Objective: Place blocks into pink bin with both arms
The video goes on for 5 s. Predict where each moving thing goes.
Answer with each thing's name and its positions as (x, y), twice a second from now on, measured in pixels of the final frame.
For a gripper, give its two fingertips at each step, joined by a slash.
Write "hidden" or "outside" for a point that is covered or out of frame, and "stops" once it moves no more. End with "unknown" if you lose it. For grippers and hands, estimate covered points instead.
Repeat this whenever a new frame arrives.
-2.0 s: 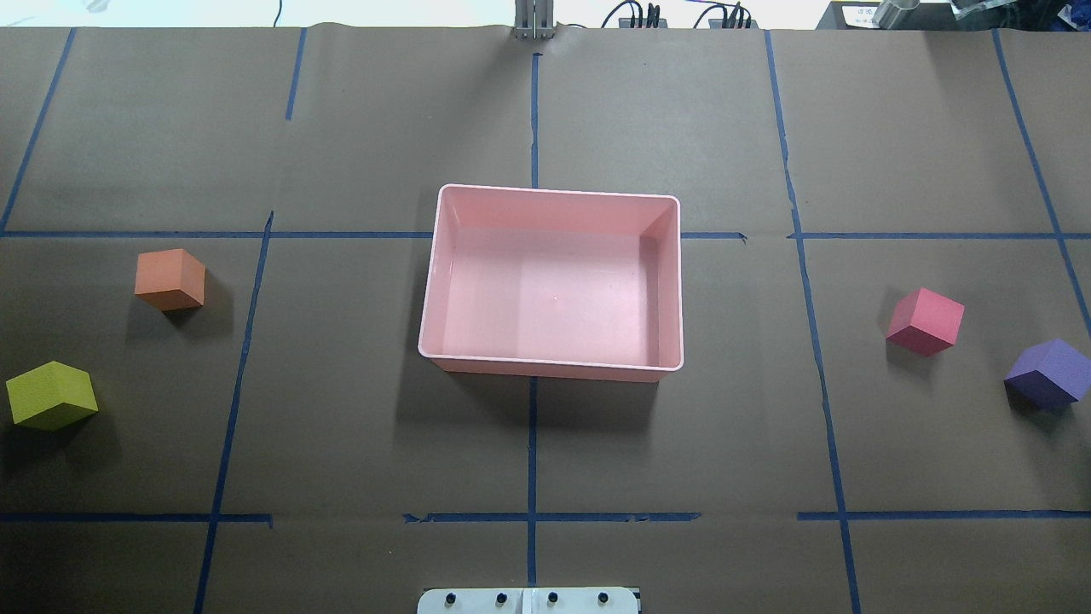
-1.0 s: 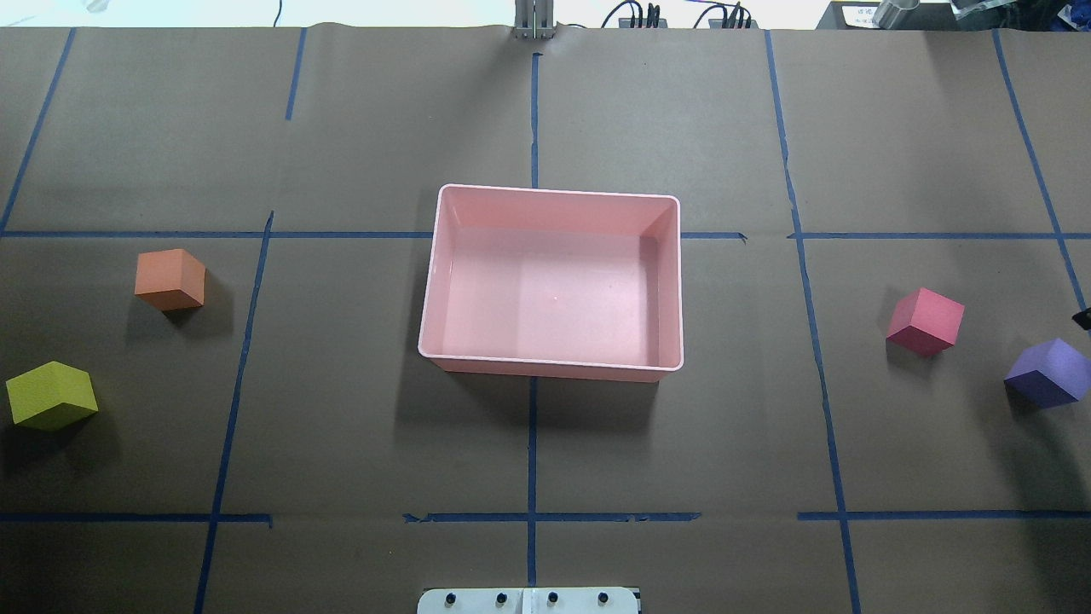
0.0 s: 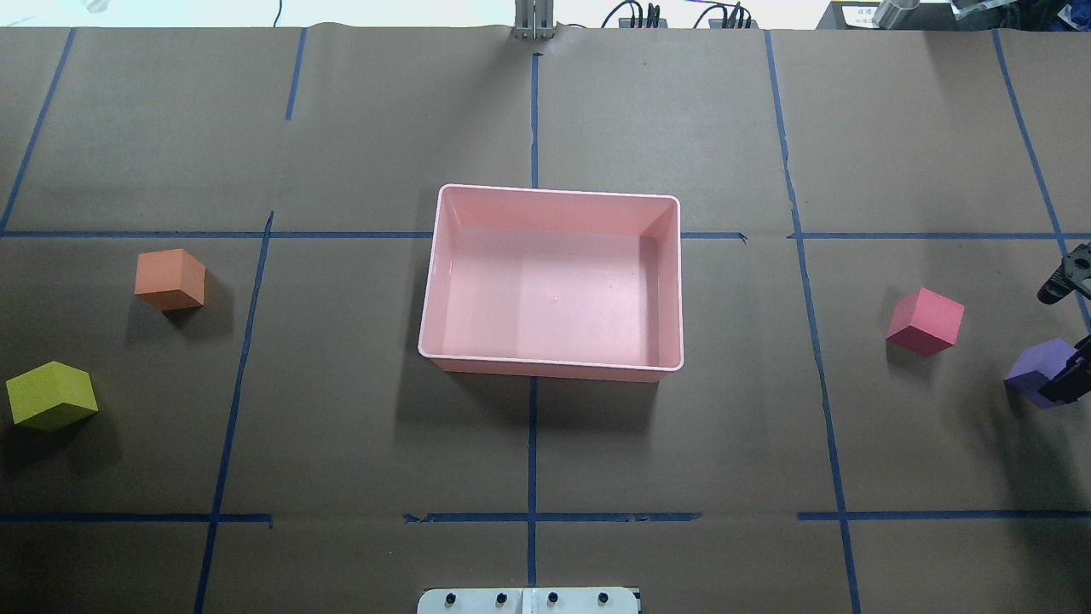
purple block: (1048, 373) (1042, 371) (1018, 354) (948, 313) (832, 275) (672, 290) (638, 341) stops
robot's left gripper: outside outside outside outside outside outside outside outside outside outside/(11, 260) (64, 280)/(128, 273)
robot's right gripper: (1047, 394)/(1082, 353) (1047, 393)/(1074, 361) (1025, 383)/(1047, 357) (950, 319)/(983, 302) (811, 280)/(856, 276) (650, 288)/(698, 296) (597, 266)/(670, 291) (635, 229)/(710, 248) (766, 187)/(840, 187) (962, 175)/(1027, 151) outside

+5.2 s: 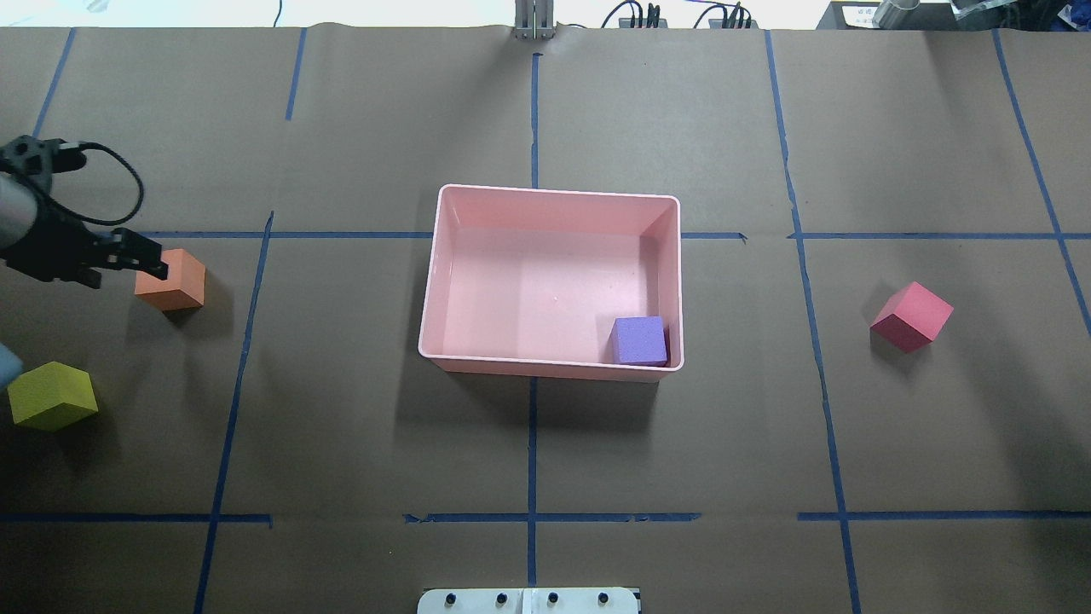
orange block: (170, 280) (170, 280) (173, 280) (189, 270) (250, 234) (360, 238) (487, 295) (533, 317) stops
robot's left gripper: (94, 281)/(157, 274) (133, 285)/(195, 279) (143, 287)/(204, 282) (168, 283)/(207, 280) (230, 236)/(271, 233) (371, 248)/(416, 242) (496, 293)/(546, 284) (465, 303)/(538, 296) (428, 306)/(501, 304) stops
robot's right gripper: outside outside outside outside outside outside outside (1051, 249)/outside (984, 314)/(1018, 273) (942, 335)/(972, 291) (918, 343)/(948, 300)

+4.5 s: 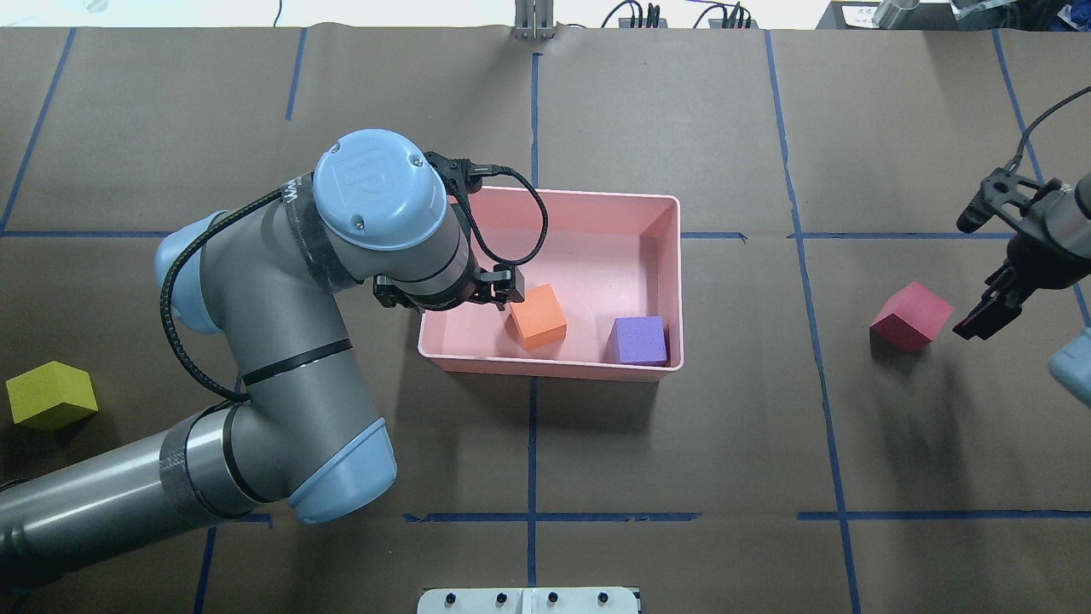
red block: (910, 317) (910, 317) (908, 318) (879, 308) (828, 285) (763, 279) (692, 282) (622, 285) (598, 287) stops
robot's left gripper: (426, 306)/(499, 304) (426, 306)/(499, 304) (426, 306)/(498, 304) (420, 301)/(492, 300) (348, 264)/(418, 276) (194, 221)/(256, 249) (80, 225)/(138, 257) (11, 274)/(71, 307) outside/(22, 347) outside/(16, 353) outside/(13, 376)
robot's right gripper: (942, 335)/(972, 291) (918, 343)/(948, 300) (891, 350)/(919, 312) (868, 334)/(892, 309) (786, 291)/(821, 276) (684, 253)/(729, 252) (586, 249)/(640, 257) (564, 242)/(635, 254) (609, 238)/(682, 245) (655, 241)/(728, 242) (668, 243)/(740, 243)

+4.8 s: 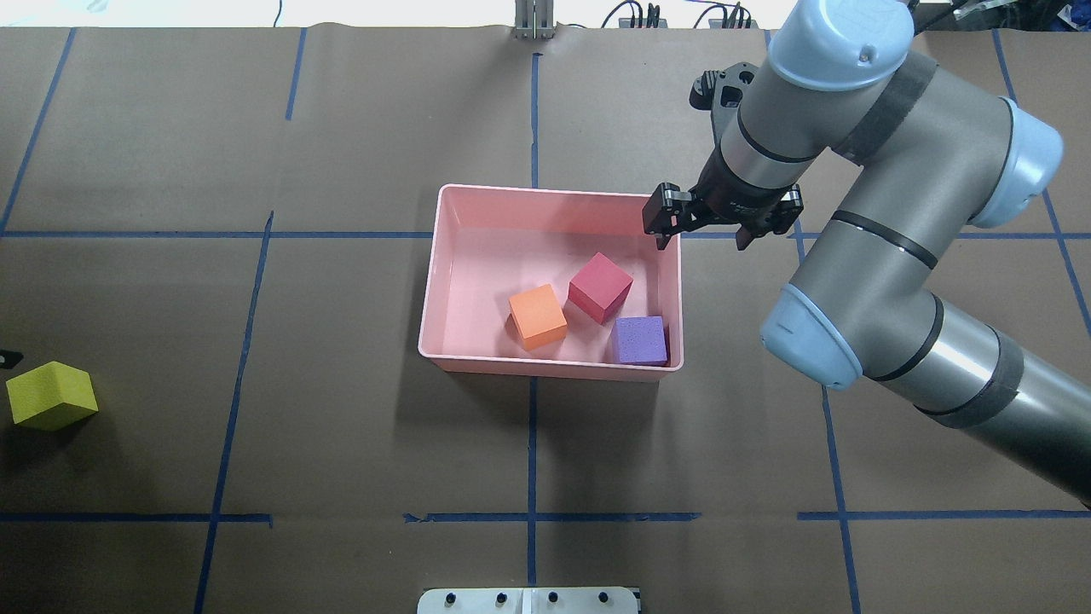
yellow block: (51, 396) (51, 396) (51, 396) (60, 396) (69, 396) (104, 339) (188, 275) (343, 254) (498, 234) (500, 249) (503, 264)
robot's left gripper: outside/(11, 366) (5, 344)/(29, 398) (19, 361)/(41, 413) (41, 370)/(61, 420) (59, 382)/(75, 418) (85, 341)/(102, 369) (167, 252)/(197, 274) (356, 245)/(398, 258) (480, 230)/(523, 238) (469, 216)/(540, 228) (383, 213)/(454, 227)
robot's right gripper: (666, 242)/(738, 243) (671, 243)/(744, 243) (674, 245)/(747, 245) (675, 246)/(747, 246) (675, 245)/(747, 245) (703, 230)/(774, 226) (794, 215)/(861, 199) (953, 217)/(1011, 186) outside outside outside

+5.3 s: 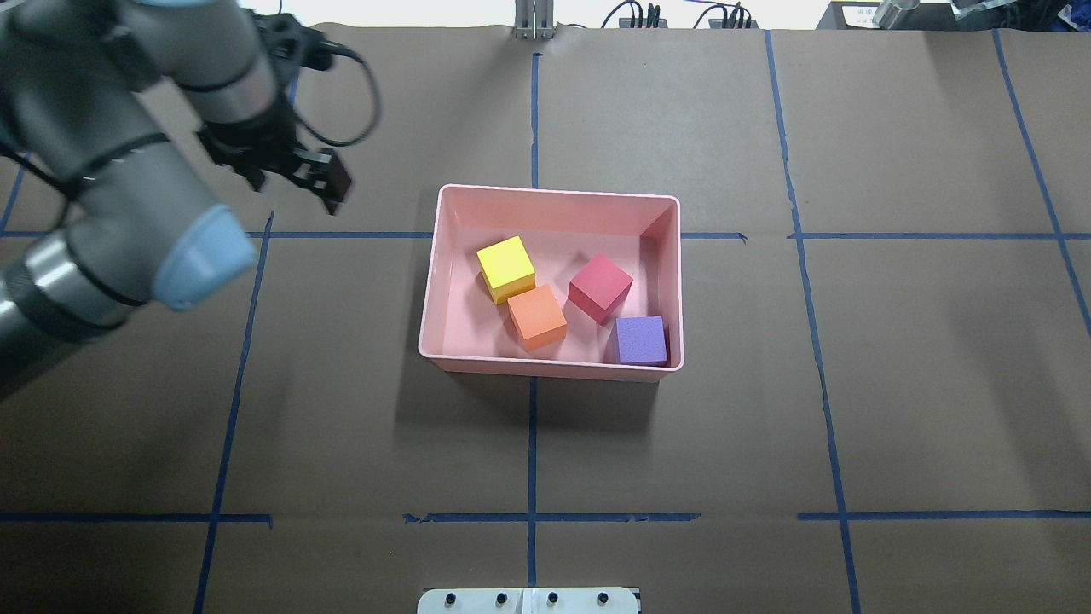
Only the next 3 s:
robot's left gripper: (259, 186)/(327, 208) outside/(37, 186) outside outside outside outside outside

